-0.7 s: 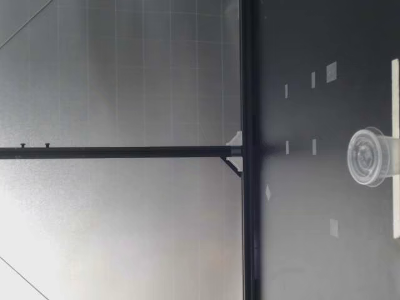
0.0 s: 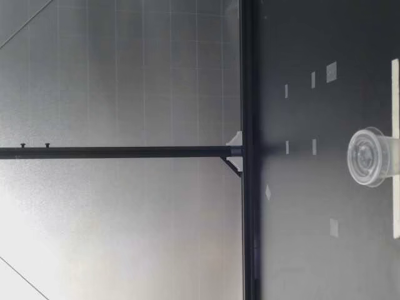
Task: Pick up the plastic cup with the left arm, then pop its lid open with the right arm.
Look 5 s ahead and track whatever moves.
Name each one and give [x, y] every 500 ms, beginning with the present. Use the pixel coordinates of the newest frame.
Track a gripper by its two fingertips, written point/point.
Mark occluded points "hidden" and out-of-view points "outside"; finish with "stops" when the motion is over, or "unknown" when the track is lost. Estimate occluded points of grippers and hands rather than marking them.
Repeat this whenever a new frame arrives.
clear plastic cup: [377, 157] [377, 157] [377, 157] [377, 157] [377, 157] [377, 156] [377, 153] [379, 150] [386, 150] [385, 151] [294, 160]
clear plastic lid: [365, 157] [365, 157] [365, 157] [365, 157] [365, 157] [365, 156] [366, 150] [372, 140] [381, 133] [380, 136] [285, 150]
robot's left gripper: outside [129, 298]/[129, 298] [234, 257]/[237, 259] [281, 234]/[304, 247] [332, 212]/[371, 223] [354, 194]/[398, 203] [358, 182]/outside [360, 177]/outside [369, 166]/outside [392, 161]/outside [250, 161]/[263, 164]
robot's right gripper: outside [123, 74]/[123, 74] [245, 105]/[245, 105] [304, 125]/[304, 125] [339, 133]/[339, 133] [344, 135]/[344, 135] [354, 124]/[354, 124] [368, 119]/[368, 119] [364, 124]/[364, 124] [363, 124]/[363, 124] [198, 86]/[256, 69]

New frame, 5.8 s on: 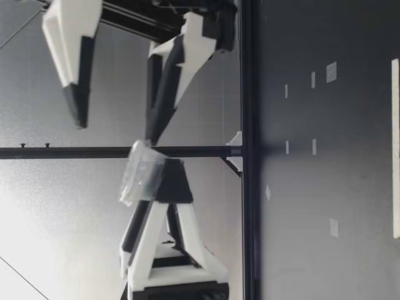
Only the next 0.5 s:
clear plastic cup: [149, 176] [161, 176]
clear plastic lid: [132, 172] [334, 145]
robot's left gripper: [169, 176]/[179, 178] [182, 174]/[190, 177]
robot's right gripper: [52, 108]/[152, 132] outside/[39, 120]

